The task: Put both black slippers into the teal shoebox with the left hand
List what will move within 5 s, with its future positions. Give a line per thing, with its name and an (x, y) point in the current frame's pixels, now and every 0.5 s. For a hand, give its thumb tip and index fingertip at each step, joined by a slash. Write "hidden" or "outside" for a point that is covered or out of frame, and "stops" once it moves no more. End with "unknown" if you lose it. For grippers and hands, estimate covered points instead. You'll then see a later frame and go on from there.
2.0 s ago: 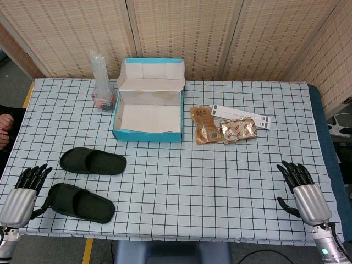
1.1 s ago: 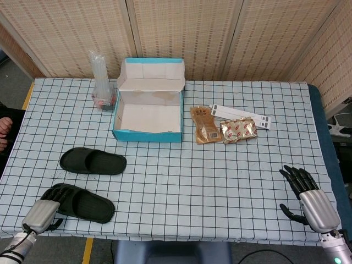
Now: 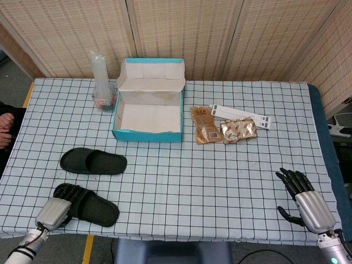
black slipper: (86, 205) (93, 205) (91, 192) (99, 163) (128, 124) (146, 106) (148, 105) (148, 113) (145, 126) (147, 144) (143, 146)
teal shoebox: (150, 102) (150, 102) (150, 102) (150, 102) (150, 102) (150, 102) (149, 102) (148, 102) (147, 106) (153, 120) (146, 122)
left robot hand: (71, 215)/(81, 188) (78, 215)/(88, 190) (77, 204)/(81, 178) (85, 176)/(89, 147) (112, 138)/(119, 109) (132, 119)/(136, 93) (137, 118)/(139, 94) (137, 124)/(140, 102) (135, 132)/(141, 113) (134, 146)/(143, 127) (128, 150)/(137, 130)
right robot hand: (278, 207)/(276, 173) (278, 207)/(275, 173) (277, 208)/(273, 174) (275, 207)/(272, 174) (275, 205)/(272, 172) (277, 203)/(274, 169) (277, 203)/(274, 170) (275, 205)/(271, 172) (274, 206)/(270, 173) (272, 208)/(267, 175) (271, 209)/(266, 176)

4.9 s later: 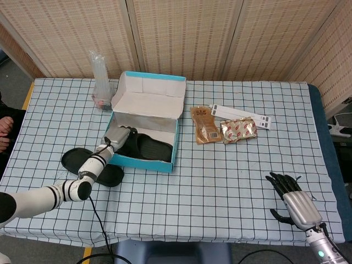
black slipper: (92, 167) (92, 167) (92, 167) (92, 167) (92, 167) (92, 167) (93, 167) (89, 167) (77, 161) (103, 146) (132, 137)
left robot hand: (128, 150)/(137, 130) (129, 150)/(139, 128) (124, 147)/(140, 116) (78, 168)/(86, 137) (70, 182)/(77, 155) (88, 180)/(98, 155) (90, 179)/(100, 157) (87, 180)/(95, 159) (77, 175)/(80, 151) (96, 161)/(101, 133) (125, 147)/(135, 122)

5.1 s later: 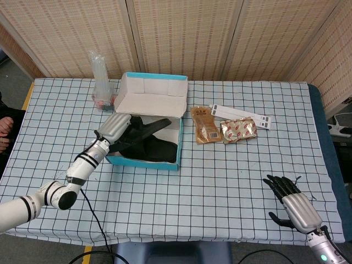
black slipper: (146, 147) (146, 147) (146, 148) (145, 150) (142, 152) stops
black slipper: (136, 136) (149, 130) (145, 132) (143, 135) (141, 136) (139, 137) (139, 136) (141, 134) (140, 133) (139, 133) (137, 135)
teal shoebox: (149, 122) (149, 122) (148, 122) (147, 123) (144, 123) (141, 123) (142, 124) (143, 125) (143, 126) (141, 127) (139, 124)
clear holder with wrapped straws: (102, 84) (102, 84) (102, 84) (102, 84) (102, 84) (101, 84) (101, 84) (101, 84) (100, 84) (97, 84) (93, 84)
left robot hand: (131, 144)/(141, 120) (140, 140)/(152, 117) (138, 142)/(148, 121) (137, 144)/(147, 124) (137, 148)/(147, 130) (137, 148)/(149, 130) (137, 148)/(153, 122) (133, 145)/(149, 116) (128, 142)/(142, 114) (125, 140)/(130, 120) (125, 143)/(131, 124)

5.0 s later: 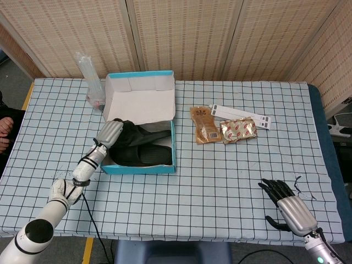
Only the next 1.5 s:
teal shoebox: (139, 124) (142, 128) stops
left robot hand: (125, 143)/(131, 124) (128, 145)/(140, 120) (125, 138)/(134, 102) (102, 164)/(102, 136)

